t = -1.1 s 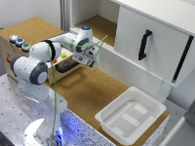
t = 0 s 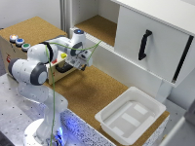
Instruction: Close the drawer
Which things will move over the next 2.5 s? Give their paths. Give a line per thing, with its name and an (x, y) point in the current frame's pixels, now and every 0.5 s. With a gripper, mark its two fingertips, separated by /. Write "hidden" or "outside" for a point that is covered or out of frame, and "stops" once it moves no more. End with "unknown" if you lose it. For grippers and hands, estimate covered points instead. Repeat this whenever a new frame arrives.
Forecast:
wooden drawer with black handle: (57, 62) (56, 62) (52, 60) (48, 57) (43, 54) (39, 52)
yellow block: (64, 56) (63, 55) (59, 54) (54, 52) hidden hidden
gripper: (82, 65)/(80, 64) (78, 63)/(78, 63) (73, 61)/(73, 61) (68, 60)/(68, 60) (62, 58)/(62, 58) (56, 57)/(56, 57)

